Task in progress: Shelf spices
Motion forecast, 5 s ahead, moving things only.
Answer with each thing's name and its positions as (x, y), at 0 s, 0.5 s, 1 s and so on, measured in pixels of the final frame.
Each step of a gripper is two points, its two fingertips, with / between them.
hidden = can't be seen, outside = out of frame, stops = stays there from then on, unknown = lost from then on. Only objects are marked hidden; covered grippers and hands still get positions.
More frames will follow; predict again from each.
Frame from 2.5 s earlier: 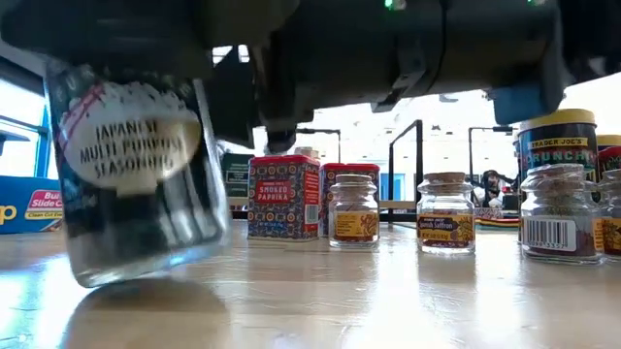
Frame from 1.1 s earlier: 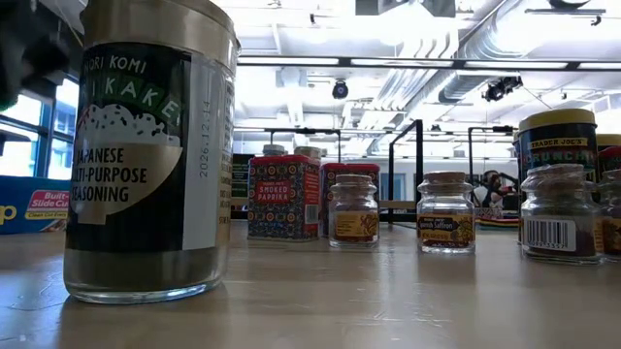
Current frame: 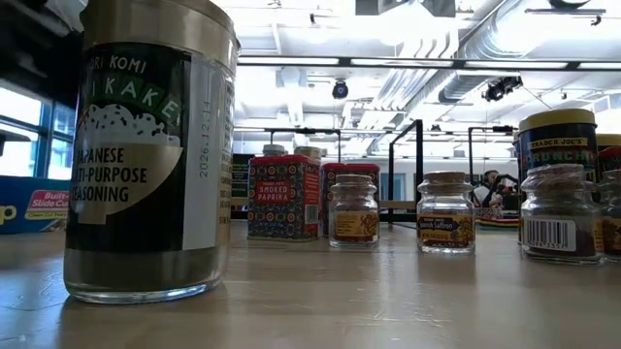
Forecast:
furikake seasoning jar: (152, 144) (166, 140) (176, 136) (175, 136) (175, 137) (175, 137) (201, 128) (221, 131) (262, 126) (234, 149) (232, 156)
robot's left gripper: (137, 127)/outside (211, 24)/outside outside (260, 7)/outside (182, 55)/(32, 16) (190, 100)/(45, 44) (290, 49)/outside (320, 38)/outside (291, 100)/(320, 53) (260, 97)/(290, 70) (277, 116)/(287, 90)

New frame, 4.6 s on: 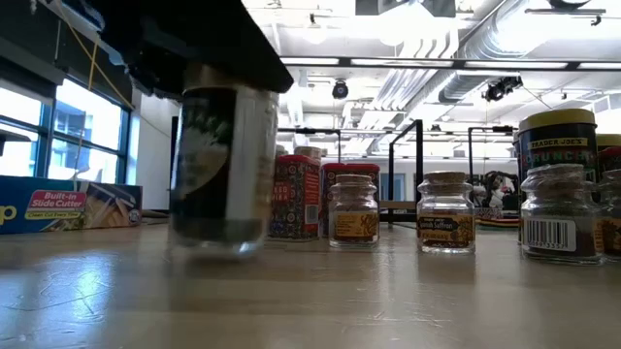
furikake seasoning jar: (225, 155) (233, 157) (240, 155) (241, 154) (241, 154) (260, 150) (279, 146) (287, 144) (287, 144) (287, 144) (295, 148)
robot's left gripper: (263, 108)/(288, 84) (283, 109)/(287, 85) (298, 100)/(302, 67) (311, 60)/outside (105, 69)/(41, 23) (175, 211)/(176, 202) (131, 158)/(99, 97) (207, 141)/(188, 99) (242, 114)/(213, 5) (299, 33)/outside (298, 44)/outside

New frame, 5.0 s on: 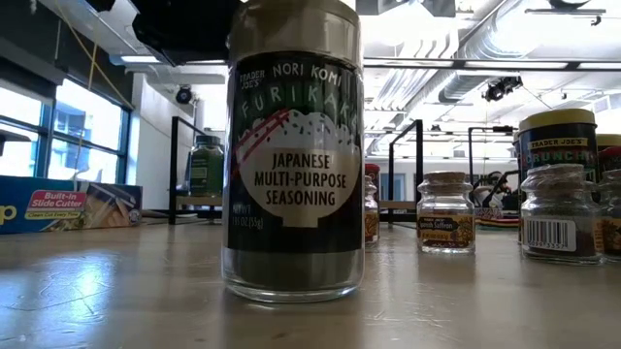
furikake seasoning jar: (295, 148) (295, 148) (302, 149) (310, 154) (311, 151) (316, 131) (313, 53) (315, 50) (322, 96) (321, 148) (312, 165)
robot's left gripper: (298, 44)/outside (249, 9)/outside (229, 107)/(240, 56) (312, 105)/(361, 35) (331, 90)/(381, 10) (358, 86)/(396, 21) (350, 6)/outside outside (332, 67)/(343, 53) (328, 134)/(339, 133) (317, 142)/(329, 142)
robot's right gripper: outside outside outside outside outside/(416, 2) outside/(419, 10) outside outside outside outside outside

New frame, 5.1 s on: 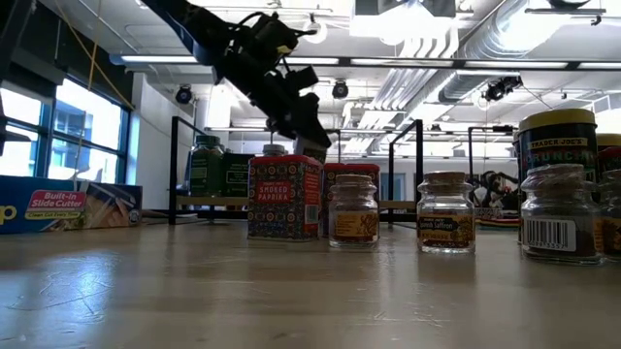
robot's left gripper: (316, 143)/(328, 144) (313, 137)/(323, 143) (304, 97)/(312, 97) (297, 144)/(302, 145) (298, 174)/(302, 176) (297, 168)/(300, 170) (278, 77)/(282, 76) outside (202, 32)/(201, 30) (218, 81)/(218, 81) (217, 64)/(216, 63)
robot's right gripper: outside outside outside outside outside outside outside (385, 28)/(396, 41) (342, 106)/(339, 113) (340, 168)/(332, 169) (340, 202)/(333, 199)

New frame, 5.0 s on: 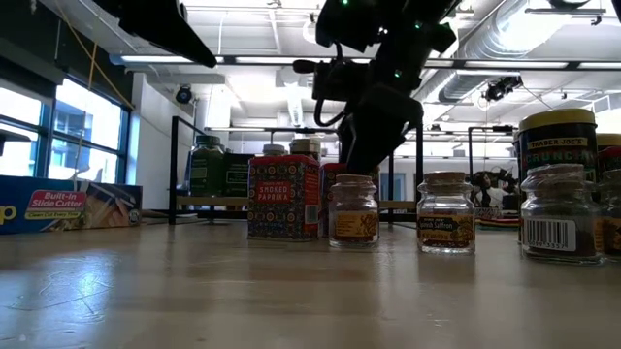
red smoked paprika tin: (349, 201) (345, 159) (350, 139) (348, 176) (340, 180) stops
robot's left gripper: (217, 64)/(216, 63) (215, 64)/(214, 63) (211, 61)/(210, 60) (215, 58)/(213, 57) (215, 57)/(213, 57) (214, 57)/(213, 56) (214, 57)/(212, 56) (211, 60)/(210, 60) (183, 74)/(181, 74) (178, 61)/(176, 60) (178, 59)/(176, 58)
robot's right gripper: (340, 202)/(333, 199) (333, 161)/(330, 161) (341, 139)/(341, 139) (339, 176)/(341, 175) (330, 180)/(332, 178) (329, 179)/(329, 176) (329, 157)/(328, 154) (324, 83)/(322, 88) (252, 38)/(270, 62) (244, 54)/(265, 79) (249, 128)/(273, 139)

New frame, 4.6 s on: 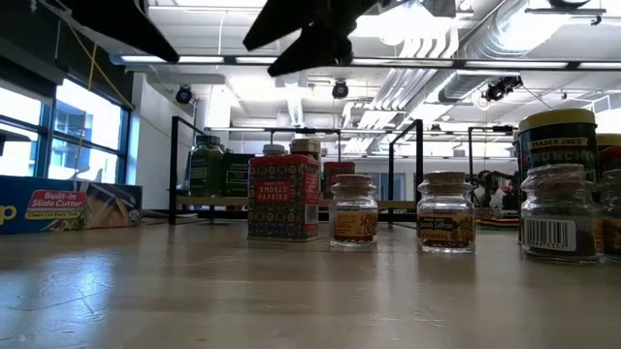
red smoked paprika tin: (283, 198) (283, 198) (283, 198) (306, 177) (345, 143) (346, 158) (343, 169) (342, 172) (342, 177) stops
robot's right gripper: (246, 64)/(267, 87) (256, 135)/(279, 145) (262, 185)/(283, 187) (276, 167)/(289, 170) (347, 124)/(349, 126) (335, 154)/(334, 154) (333, 166)/(333, 162) (334, 165)/(333, 162) (335, 166)/(334, 161) (339, 150)/(339, 141) (362, 171)/(362, 170)

